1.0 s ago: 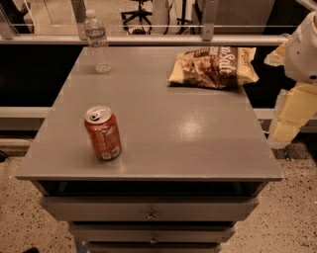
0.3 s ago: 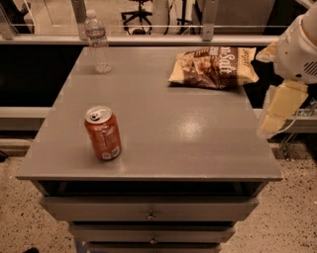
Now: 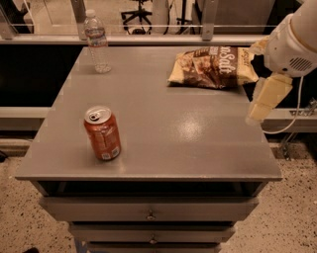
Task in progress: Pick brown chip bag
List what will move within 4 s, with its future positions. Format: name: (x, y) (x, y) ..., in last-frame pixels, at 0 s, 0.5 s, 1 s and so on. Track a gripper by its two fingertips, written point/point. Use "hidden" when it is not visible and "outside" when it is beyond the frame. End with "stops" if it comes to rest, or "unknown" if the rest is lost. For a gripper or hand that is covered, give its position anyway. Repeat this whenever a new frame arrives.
brown chip bag: (213, 68) (213, 68) (213, 68) (213, 68) (213, 68) (212, 68) (211, 67) (206, 62) (192, 53)
robot gripper with yellow fingers: (252, 122)/(249, 50) (225, 96)/(235, 33) (207, 82)/(223, 27) (205, 81)/(223, 32) (206, 82)/(223, 41) (207, 77)/(220, 47) (208, 67)/(212, 57) (203, 60)/(208, 51) (190, 47)/(196, 38)

